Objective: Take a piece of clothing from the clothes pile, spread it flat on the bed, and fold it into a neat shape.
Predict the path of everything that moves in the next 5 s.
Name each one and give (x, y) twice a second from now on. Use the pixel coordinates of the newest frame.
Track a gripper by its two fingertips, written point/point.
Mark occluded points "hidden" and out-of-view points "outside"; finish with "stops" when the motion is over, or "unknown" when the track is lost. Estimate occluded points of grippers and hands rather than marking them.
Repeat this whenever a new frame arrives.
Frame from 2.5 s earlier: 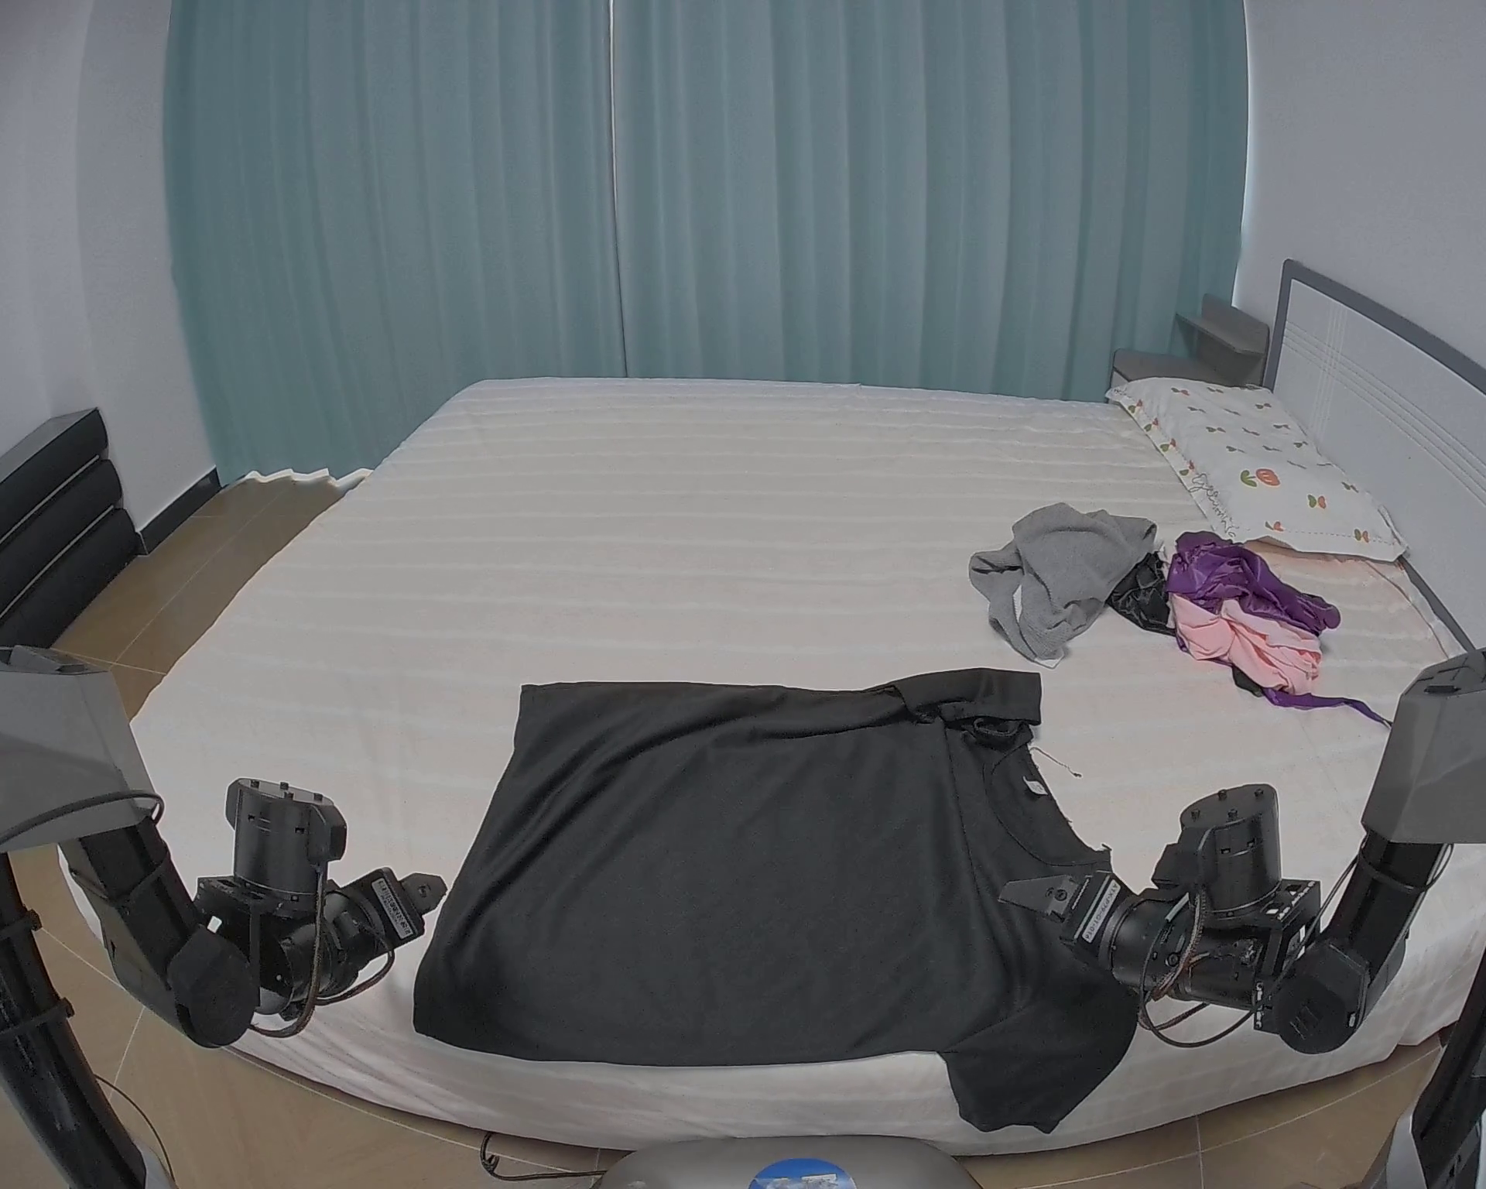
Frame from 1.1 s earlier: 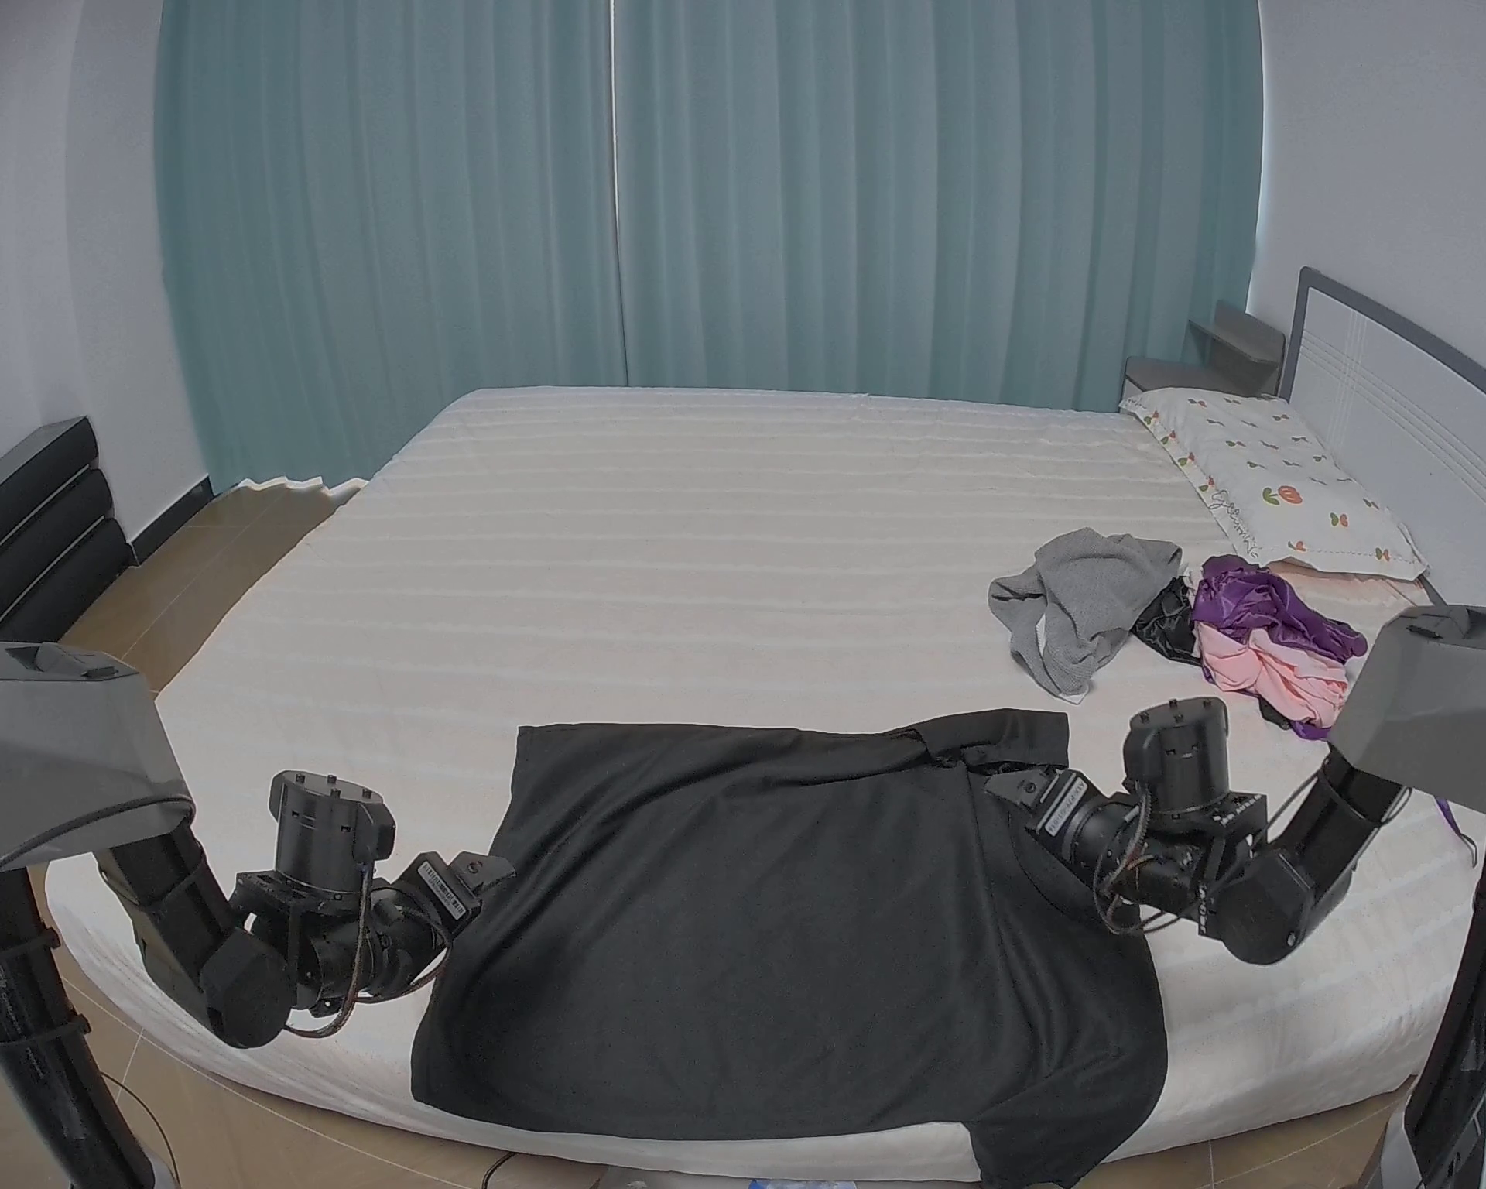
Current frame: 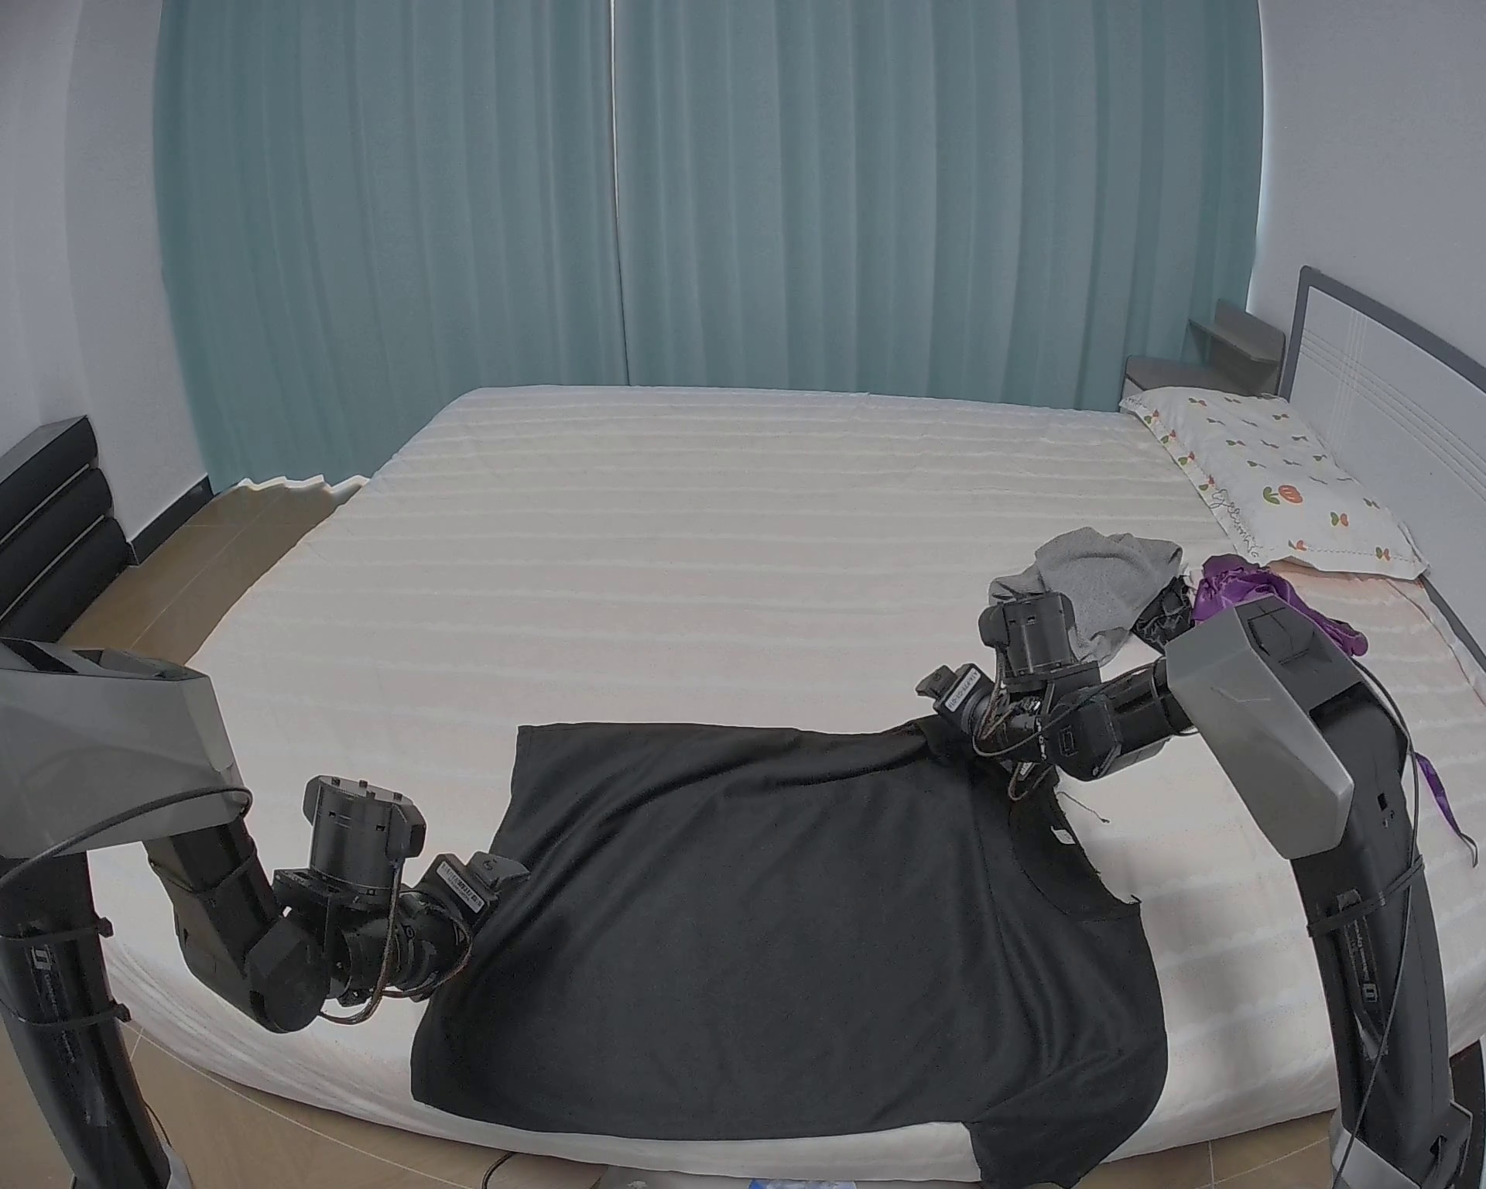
robot's left gripper: (460, 955)/(521, 875) (461, 954)/(521, 875) (461, 953)/(522, 873) (460, 954)/(521, 874) (460, 953)/(521, 874) (461, 949)/(522, 869) (453, 930)/(510, 848) (450, 926)/(507, 844) (452, 851)/(502, 765) (496, 725)/(548, 649) (505, 739)/(561, 674)
robot's right gripper: (927, 693)/(993, 753) (948, 582)/(1002, 641) (989, 632)/(1047, 686) (1007, 658)/(1065, 711) (1009, 703)/(1039, 728) (1036, 652)/(1040, 655) (1028, 633)/(1031, 636) (996, 626)/(1055, 666) (1006, 649)/(1066, 692) (1013, 650)/(1072, 695) (1015, 663)/(1075, 707)

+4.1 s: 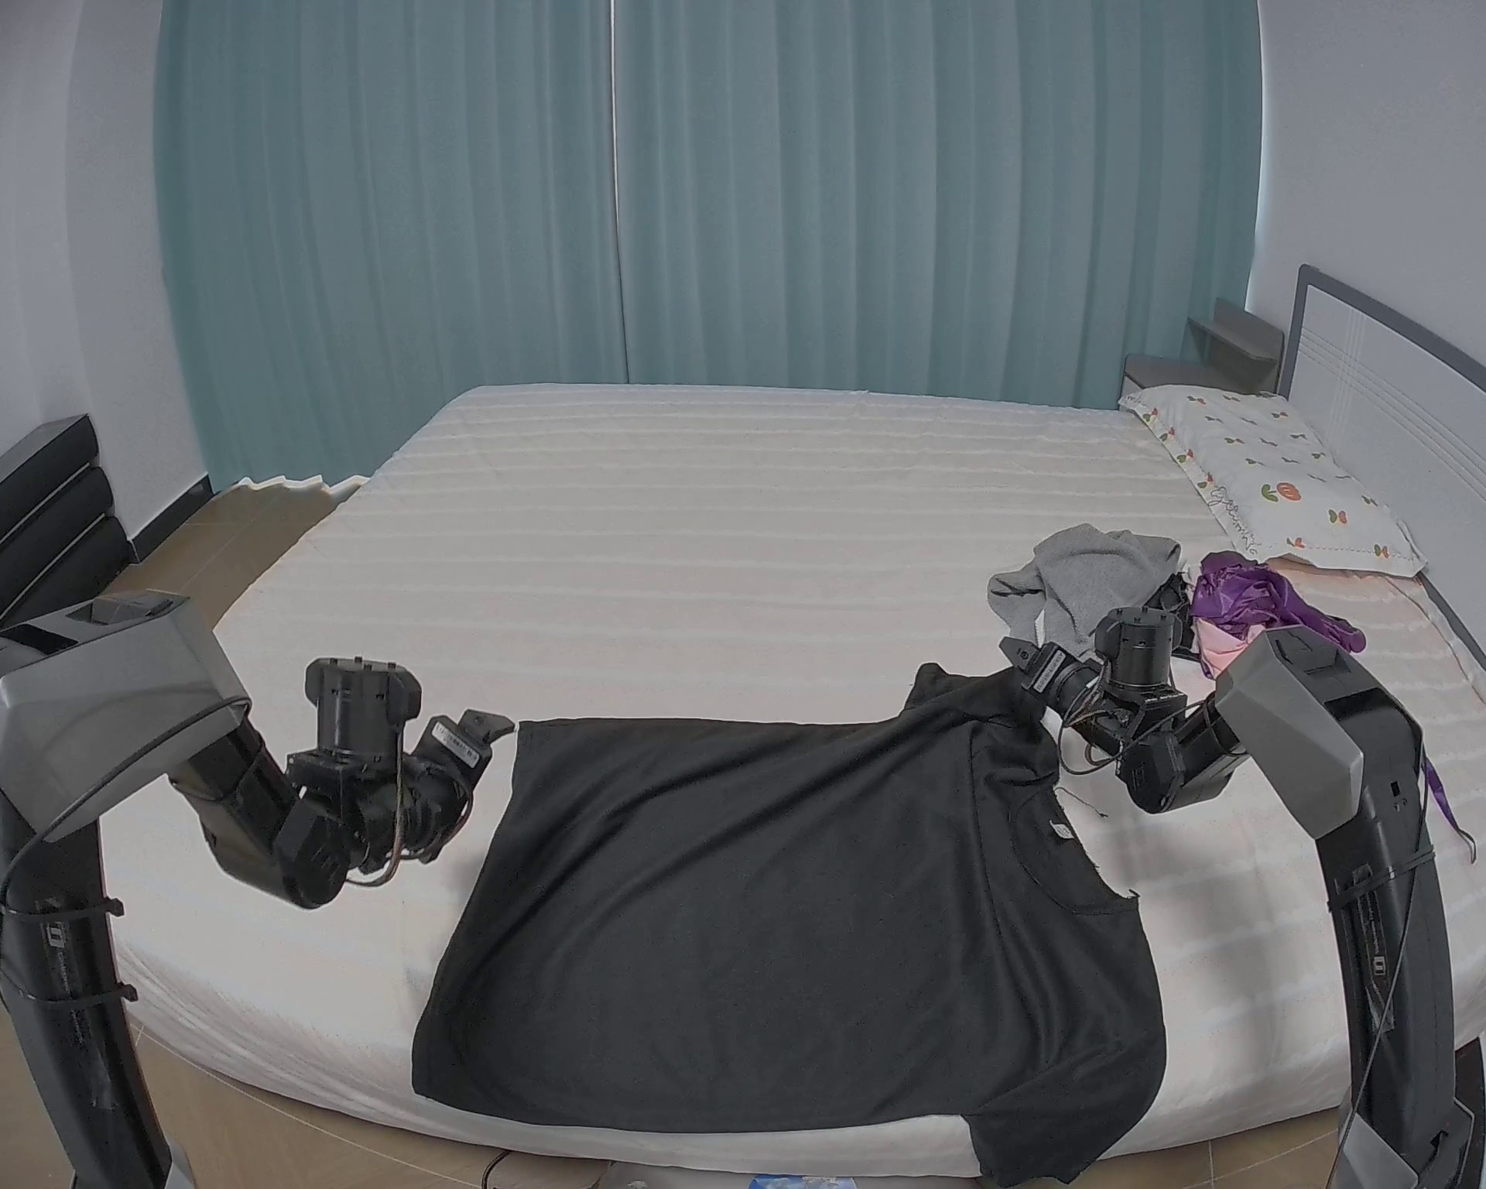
black T-shirt: (803, 931) (803, 931) (803, 931) (803, 931) (800, 927) (793, 919) (787, 912) (781, 904) stops
robot's left gripper: (459, 818)/(508, 732) (504, 717)/(556, 643) (505, 742)/(561, 677) (506, 759)/(565, 700) (528, 723)/(532, 720) (486, 684)/(489, 681) (452, 654)/(455, 650) (433, 673)/(436, 670) (403, 661)/(405, 657) (408, 666)/(410, 662) (415, 668)/(418, 664)
robot's right gripper: (1008, 647)/(1067, 691) (1014, 654)/(1073, 699) (1015, 663)/(1074, 708) (1014, 664)/(1074, 709) (1012, 666)/(1071, 711) (1000, 658)/(1060, 702) (988, 653)/(1048, 696) (970, 642)/(1033, 680) (946, 666)/(1010, 701) (930, 681)/(986, 710) (982, 677)/(985, 678)

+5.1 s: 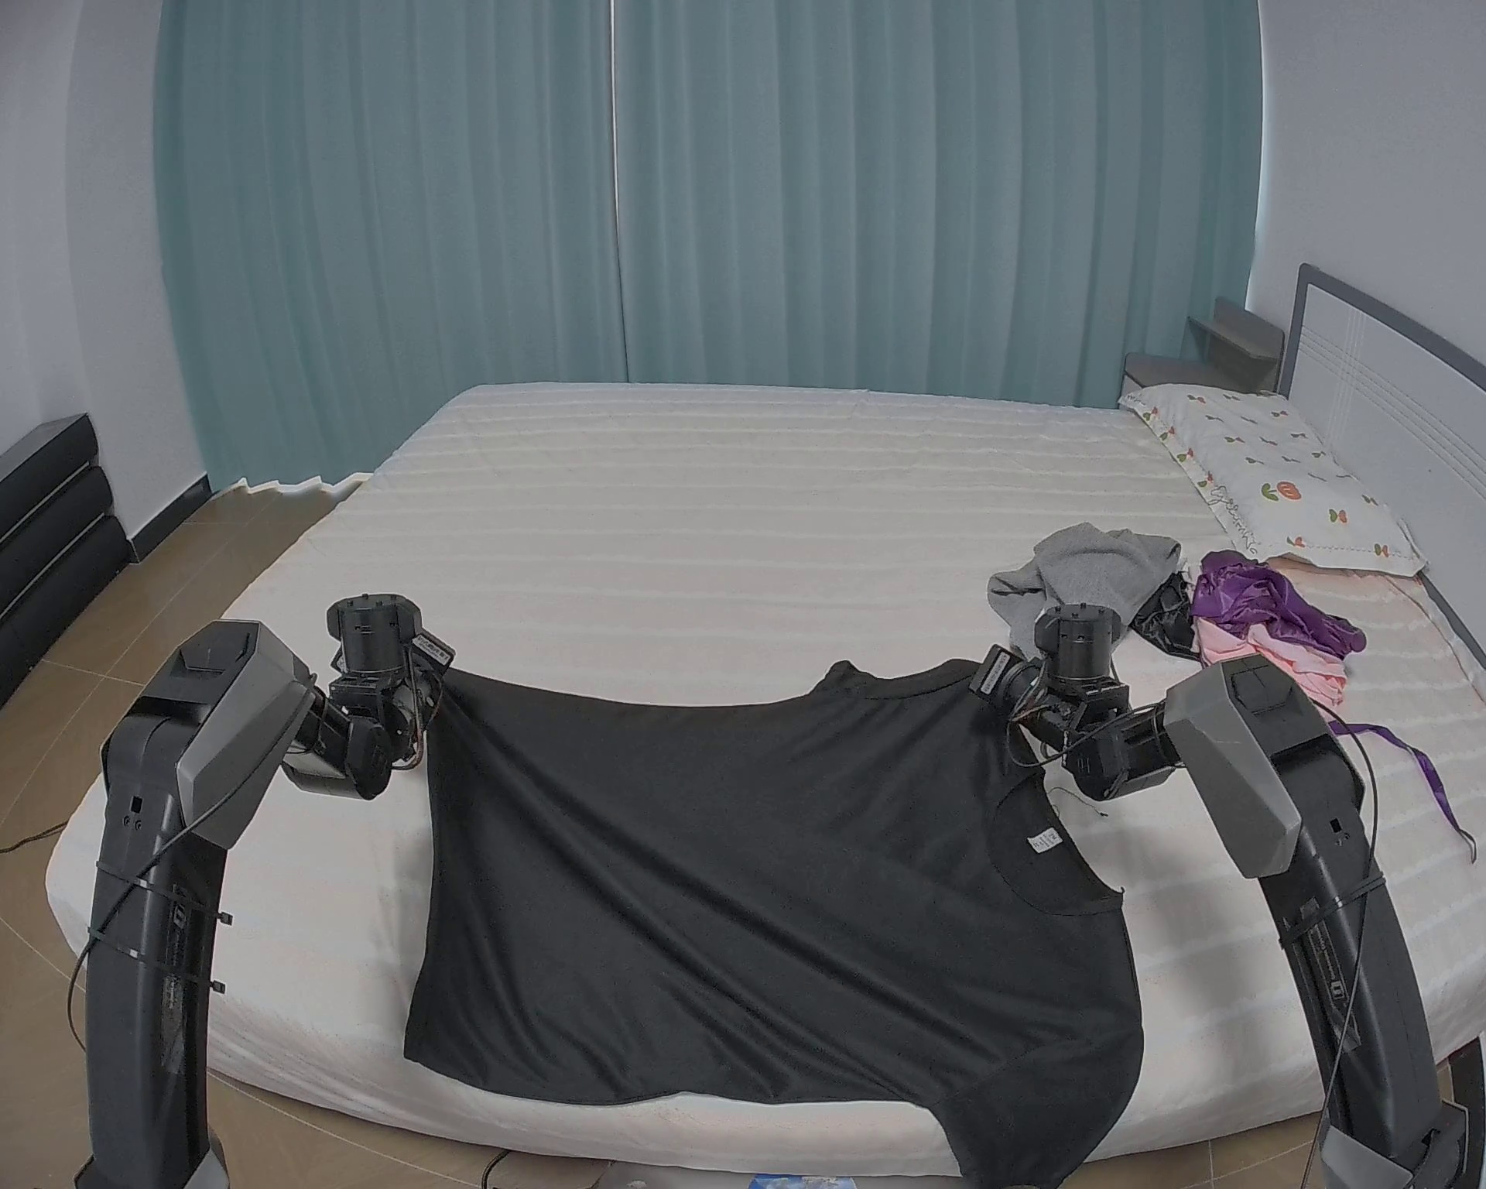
black T-shirt: (776, 899) (774, 878) (773, 868) (773, 883) (773, 885) (773, 885) (772, 866) (768, 834) (759, 822) (741, 831) (741, 831)
robot's left gripper: (416, 665)/(419, 661) (420, 640)/(422, 636) (438, 654)/(440, 651) (439, 696)/(472, 648) (421, 721)/(467, 650) (409, 777)/(459, 697) (412, 942)/(466, 857) (414, 957)/(465, 871) (411, 957)/(466, 873) (368, 977)/(440, 912) (362, 974)/(426, 913)
robot's right gripper: (991, 670)/(995, 672) (1030, 622)/(1033, 624) (1047, 630)/(1051, 632) (1000, 656)/(1054, 688) (1012, 665)/(1076, 707) (1028, 738)/(1094, 790) (1059, 842)/(1121, 899) (1060, 897)/(1125, 950) (1057, 903)/(1123, 955) stops

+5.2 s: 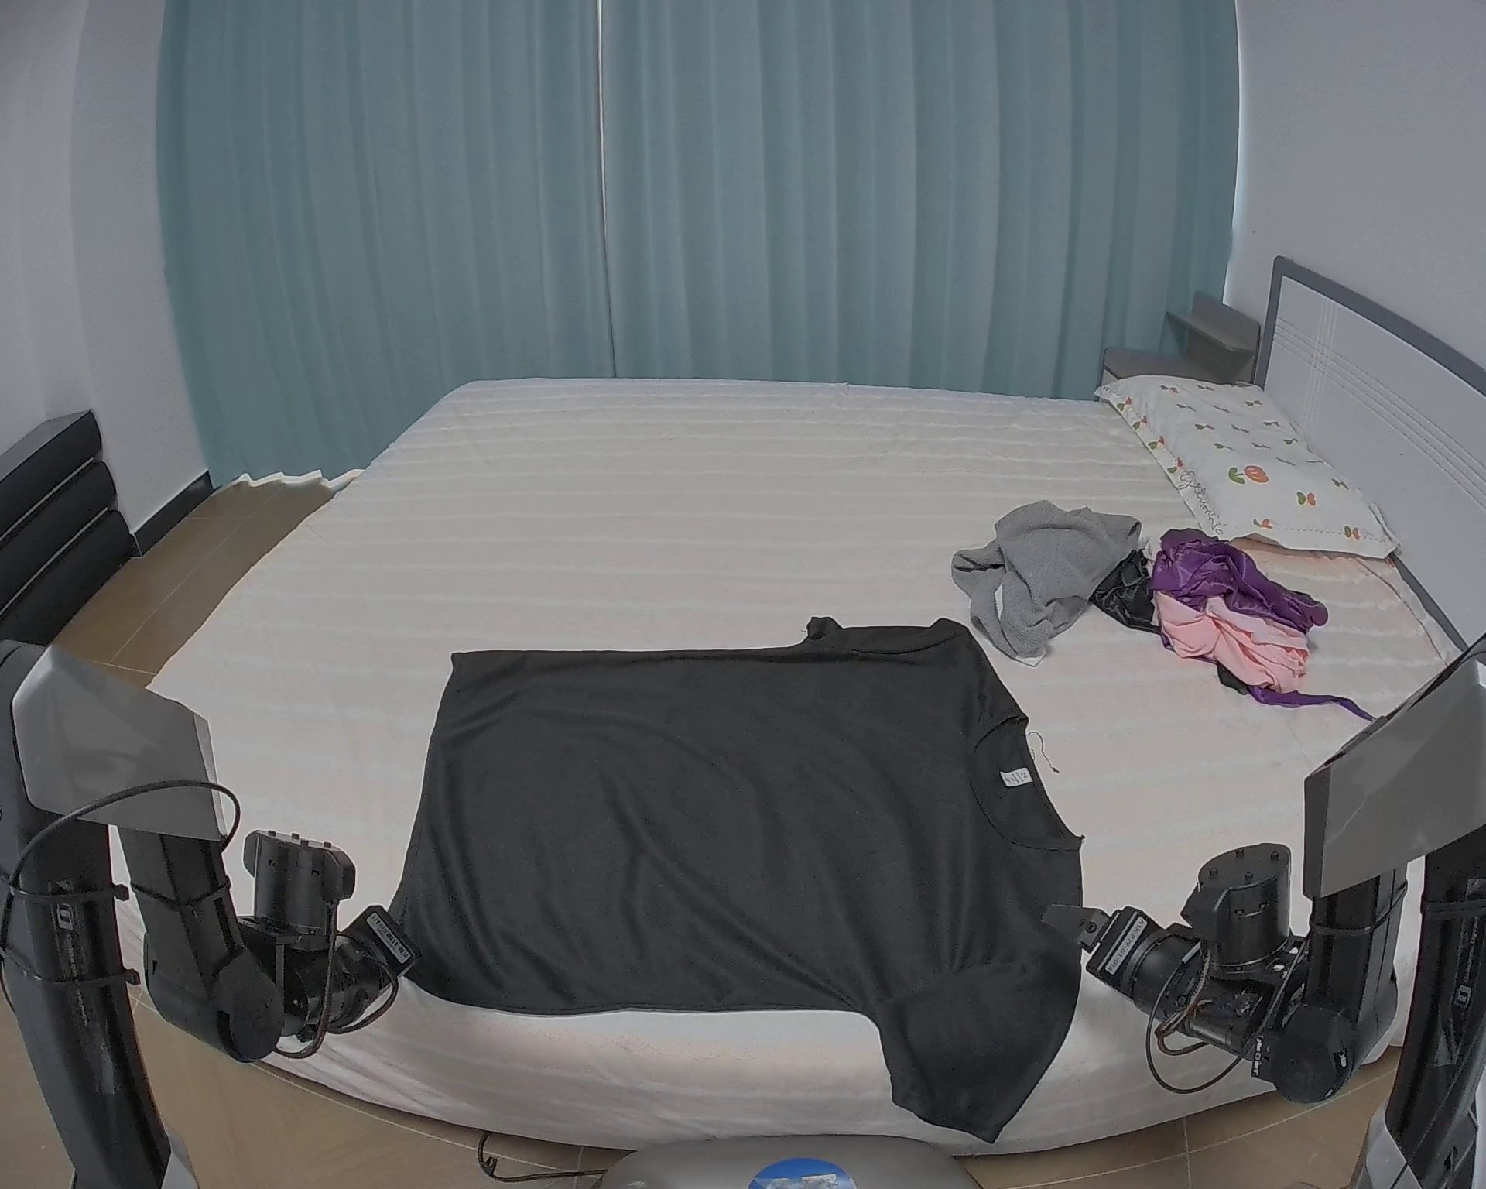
robot's left gripper: (384, 967)/(405, 947) (369, 982)/(373, 979) (356, 990)/(360, 987) (364, 987)/(369, 984) stops
robot's right gripper: (1053, 914)/(1119, 965) (1054, 917)/(1121, 967) (1051, 920)/(1118, 969) (1032, 911)/(1096, 960) (1023, 910)/(1087, 959) (1053, 934)/(1057, 937) (1078, 873)/(1082, 876) (1044, 847)/(1082, 868) (1020, 897)/(1093, 928) (986, 947)/(1059, 971) (985, 948)/(1048, 969)

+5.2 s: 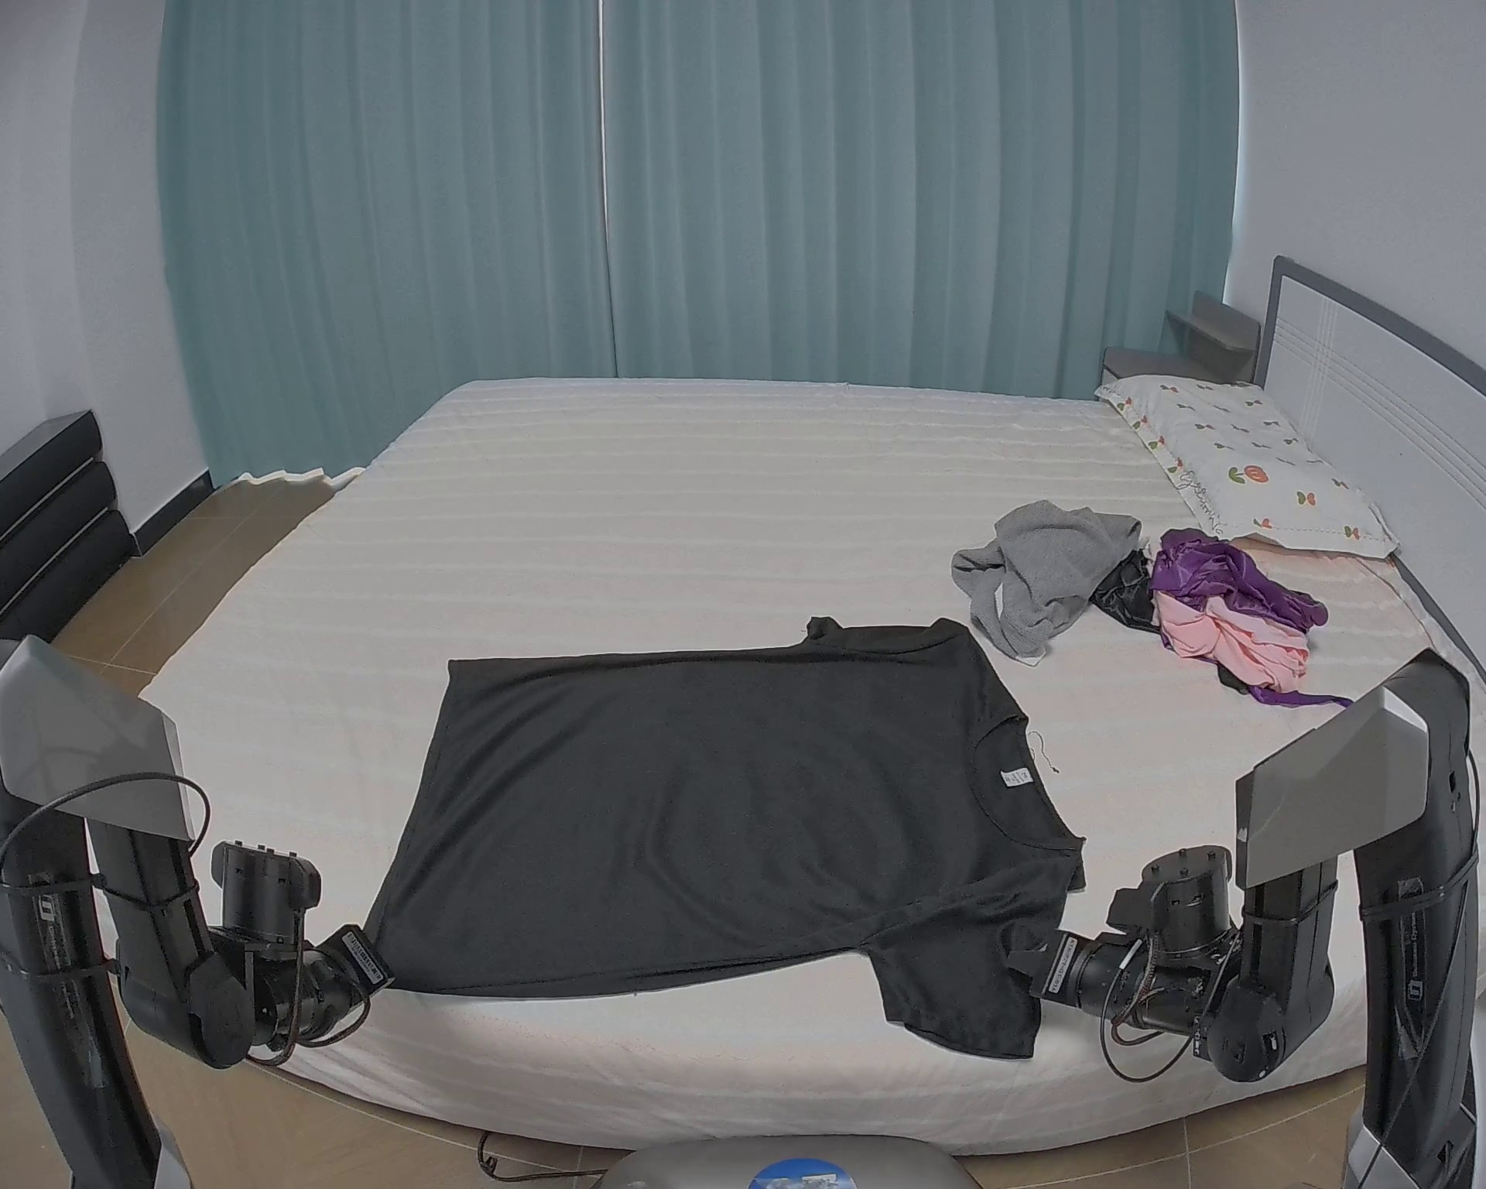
black T-shirt: (731, 820) (736, 824) (736, 831) (736, 845) (739, 866) (742, 887) (746, 909) (746, 915) (743, 896) (740, 877) (738, 866)
robot's left gripper: (366, 977)/(370, 974) (364, 976)/(368, 973) (353, 974)/(357, 972) (345, 1000)/(349, 998) (338, 1022)/(342, 1021) (337, 1037)/(342, 1036) (330, 1065)/(335, 1064) (324, 1093)/(330, 1093) (323, 1094)/(328, 1094) (311, 995)/(316, 994) (311, 941)/(316, 940)
robot's right gripper: (1013, 957)/(1025, 961) (1058, 975)/(1062, 976) (1092, 1002)/(1096, 1003) (1112, 1020)/(1117, 1021) (1121, 1048)/(1126, 1049) (1135, 1060)/(1140, 1060) (1157, 1081)/(1162, 1080) (1170, 1096)/(1175, 1095) (1174, 1088)/(1179, 1087) (1163, 1004)/(1169, 1003) (1151, 935)/(1157, 934)

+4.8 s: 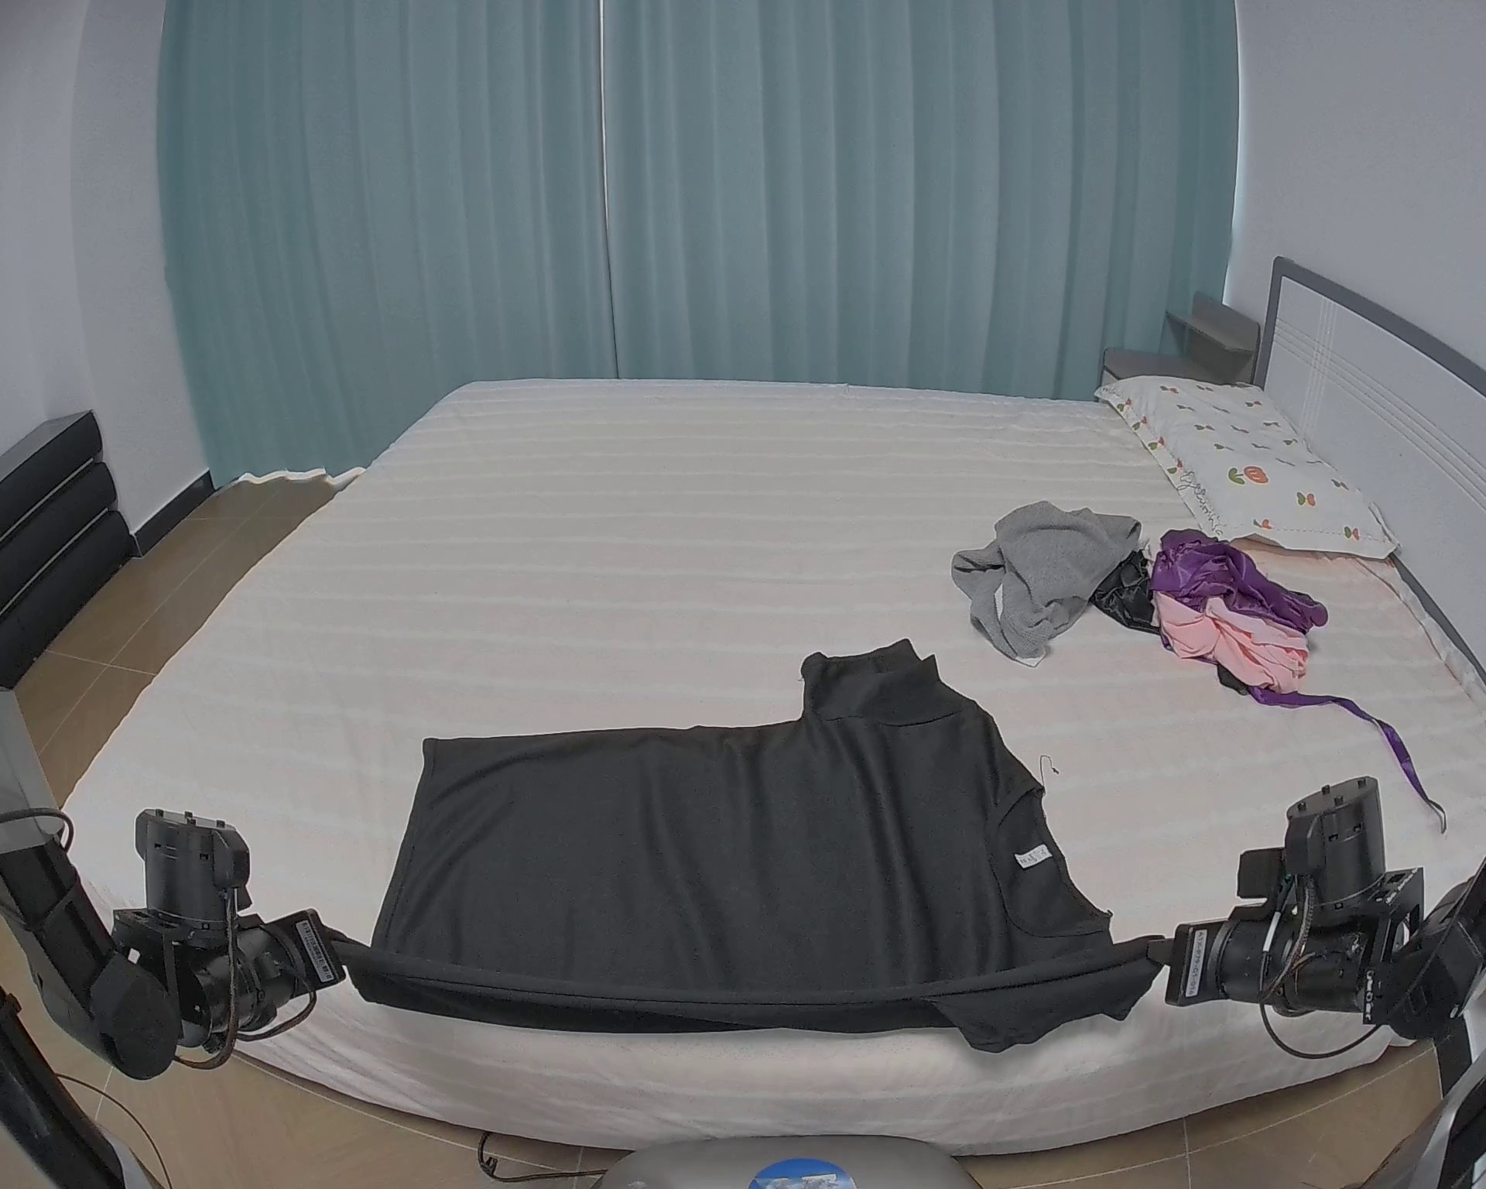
black T-shirt: (738, 866) (738, 865) (738, 863) (738, 862) (738, 863) (738, 864) (738, 864) (738, 864) (738, 864) (738, 892) (738, 912)
robot's left gripper: (310, 948)/(315, 947) (313, 936)/(318, 935) (319, 943)/(324, 941) (320, 940)/(325, 938) (337, 920)/(342, 918) (357, 906)/(362, 904) (375, 907)/(380, 906) (363, 919)/(423, 891) (343, 913)/(422, 865) (354, 923)/(426, 865) (379, 954)/(448, 897)
robot's right gripper: (1157, 949)/(1163, 949) (1143, 915)/(1148, 915) (1142, 894)/(1147, 895) (1148, 881)/(1153, 882) (1126, 863)/(1132, 863) (1092, 836)/(1097, 836) (1072, 840)/(1077, 841) (1013, 844)/(1088, 858) (1020, 820)/(1096, 873) (1008, 825)/(1077, 886) (995, 870)/(1067, 926)

